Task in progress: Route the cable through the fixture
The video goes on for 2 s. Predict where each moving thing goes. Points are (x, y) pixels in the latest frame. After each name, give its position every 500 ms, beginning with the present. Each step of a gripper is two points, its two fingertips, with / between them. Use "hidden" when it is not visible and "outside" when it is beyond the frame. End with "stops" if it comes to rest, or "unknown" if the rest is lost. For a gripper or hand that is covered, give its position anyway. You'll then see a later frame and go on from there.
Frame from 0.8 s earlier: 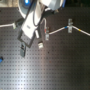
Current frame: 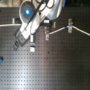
white cable with colored bands: (45, 28) (45, 27) (45, 27) (44, 27) (44, 26)
robot's right gripper: (36, 27)/(37, 27) (34, 26)/(35, 26) (32, 25)/(33, 25) (30, 24)/(31, 24) (29, 22)/(29, 22)

